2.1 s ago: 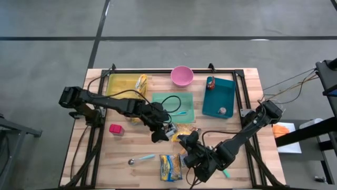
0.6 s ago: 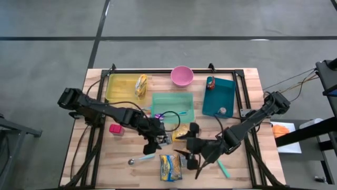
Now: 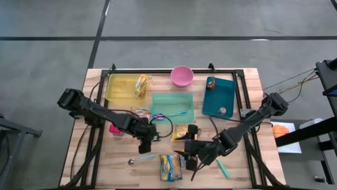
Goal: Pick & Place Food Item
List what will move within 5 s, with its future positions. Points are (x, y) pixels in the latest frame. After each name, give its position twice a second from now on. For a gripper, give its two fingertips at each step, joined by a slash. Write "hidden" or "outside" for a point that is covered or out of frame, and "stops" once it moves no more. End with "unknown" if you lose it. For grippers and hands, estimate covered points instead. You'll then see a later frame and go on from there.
robot's left gripper: (150, 134)/(151, 144) (149, 134)/(150, 143) (150, 134)/(152, 143) (150, 134)/(152, 143) (151, 134)/(153, 143) (150, 136)/(153, 145) (149, 136)/(153, 147) (148, 139)/(151, 150) (143, 137)/(147, 148) (140, 135)/(143, 146) (141, 134)/(143, 146)

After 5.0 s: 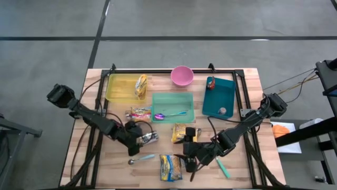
glass spice jar with silver lid: (149, 138) (149, 138) (149, 139) (150, 139) (150, 139) (150, 139) (150, 139) (154, 137) (159, 136) (165, 134) (167, 128)
robot's left gripper: (141, 134)/(143, 146) (141, 134)/(142, 145) (141, 134)/(142, 146) (142, 132)/(143, 144) (143, 135)/(143, 147) (143, 137)/(143, 148) (143, 137)/(142, 146) (150, 141)/(152, 150) (155, 139)/(157, 147) (159, 137)/(160, 144) (161, 132)/(162, 138)
robot's right gripper: (174, 155)/(174, 144) (175, 156)/(174, 146) (175, 156)/(174, 146) (175, 157)/(174, 147) (175, 157)/(174, 147) (175, 158)/(174, 147) (175, 158)/(174, 147) (177, 157)/(174, 148) (176, 157)/(173, 148) (177, 151)/(175, 142) (176, 142)/(176, 132)

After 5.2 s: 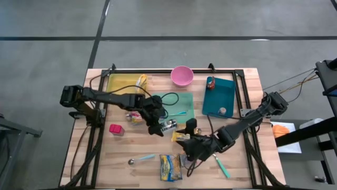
glass spice jar with silver lid: (167, 126) (168, 125) (169, 124) (170, 123) (170, 123) (171, 122) (171, 123) (171, 124) (172, 124) (174, 122) (174, 120)
robot's left gripper: (161, 130)/(163, 136) (162, 128)/(164, 134) (162, 129)/(164, 134) (163, 128)/(165, 133) (164, 128)/(166, 132) (165, 128)/(166, 132) (165, 129)/(166, 133) (165, 130)/(165, 134) (164, 126)/(163, 134) (162, 112)/(161, 123) (159, 105)/(157, 115)
robot's right gripper: (177, 141)/(176, 132) (178, 144)/(177, 130) (179, 137)/(179, 124) (177, 133)/(178, 122) (175, 125)/(174, 119) (174, 125)/(172, 118) (173, 121)/(171, 115) (173, 121)/(172, 116) (174, 122)/(174, 116) (173, 124)/(178, 115) (171, 125)/(176, 115)

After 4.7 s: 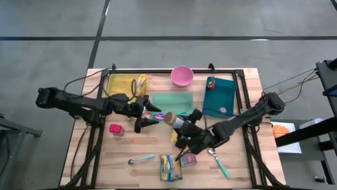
glass spice jar with silver lid: (175, 121) (173, 118) (171, 115) (168, 112) (164, 110) (161, 111) (160, 113) (160, 115) (159, 118) (151, 124) (147, 128)
robot's left gripper: (161, 112)/(159, 122) (159, 104)/(157, 114) (159, 103)/(156, 116) (158, 99)/(156, 112) (162, 99)/(160, 113) (166, 104)/(162, 119) (170, 109)/(165, 123) (169, 111)/(165, 122) (169, 116)/(165, 126) (156, 126)/(153, 134) (155, 129)/(151, 137)
robot's right gripper: (173, 125)/(178, 116) (170, 124)/(175, 114) (165, 121)/(171, 112) (162, 116)/(168, 107) (158, 116)/(163, 107) (155, 117)/(159, 108) (154, 120)/(158, 110) (154, 121)/(157, 111) (154, 126)/(160, 112) (160, 136)/(164, 123) (159, 135)/(161, 121)

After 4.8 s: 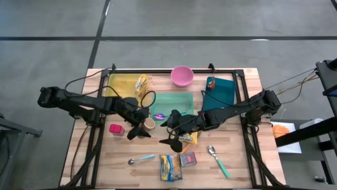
glass spice jar with silver lid: (147, 128) (148, 128) (156, 130) (157, 131) (158, 132) (158, 132) (158, 132) (158, 130) (157, 127) stops
robot's left gripper: (154, 129)/(151, 137) (157, 129)/(153, 137) (164, 133)/(160, 141) (165, 134)/(161, 142) (165, 134)/(162, 142) (165, 135)/(162, 142) (165, 135)/(162, 142) (165, 134)/(161, 142) (162, 126)/(159, 135) stops
robot's right gripper: (160, 141)/(161, 126) (158, 131)/(160, 117) (160, 134)/(160, 121) (160, 136)/(160, 122) (160, 135)/(160, 121) (160, 132)/(161, 123) (160, 133)/(161, 124) (161, 134)/(162, 125) (163, 131)/(164, 122) stops

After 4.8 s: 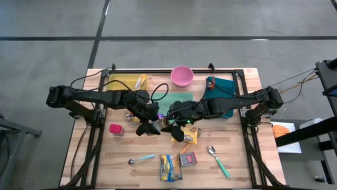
glass spice jar with silver lid: (157, 126) (159, 128) (161, 130) (181, 113) (202, 96) (214, 90) (213, 102) (212, 103) (212, 103) (212, 103) hidden
robot's left gripper: (162, 125)/(160, 134) (162, 125)/(159, 135) (157, 126)/(153, 136) (153, 115)/(147, 128) (156, 108)/(155, 120) stops
robot's right gripper: (163, 131)/(164, 122) (164, 133)/(165, 124) (165, 132)/(167, 123) (179, 119)/(184, 111) (207, 95)/(214, 90) (212, 98)/(220, 94) (210, 106)/(217, 102) (208, 107)/(215, 103) (207, 108)/(216, 103) (207, 106)/(216, 100) (208, 104)/(218, 97)

